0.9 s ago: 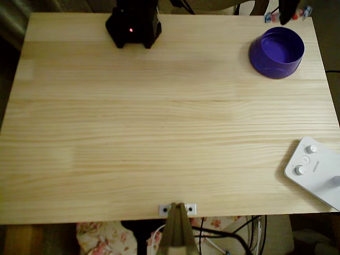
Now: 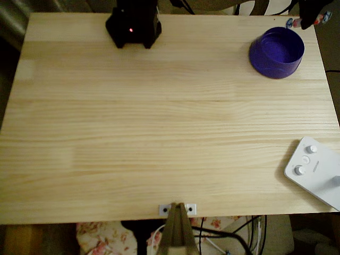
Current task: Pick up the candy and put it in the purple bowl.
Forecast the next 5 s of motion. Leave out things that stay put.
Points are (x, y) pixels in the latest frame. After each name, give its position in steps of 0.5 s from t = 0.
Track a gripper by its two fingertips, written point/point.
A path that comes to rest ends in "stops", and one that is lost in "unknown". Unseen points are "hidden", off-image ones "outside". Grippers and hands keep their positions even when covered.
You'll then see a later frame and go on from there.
wrapped candy: (309, 21) (297, 36) (285, 52) (280, 58) stops
gripper: (312, 15)/(312, 21) (305, 23)/(304, 36) (292, 34)/(291, 37) (270, 48)/(270, 49) (206, 72)/(206, 73) (140, 106)/(140, 106) (126, 101)/(126, 101) (119, 98)/(119, 98) stops

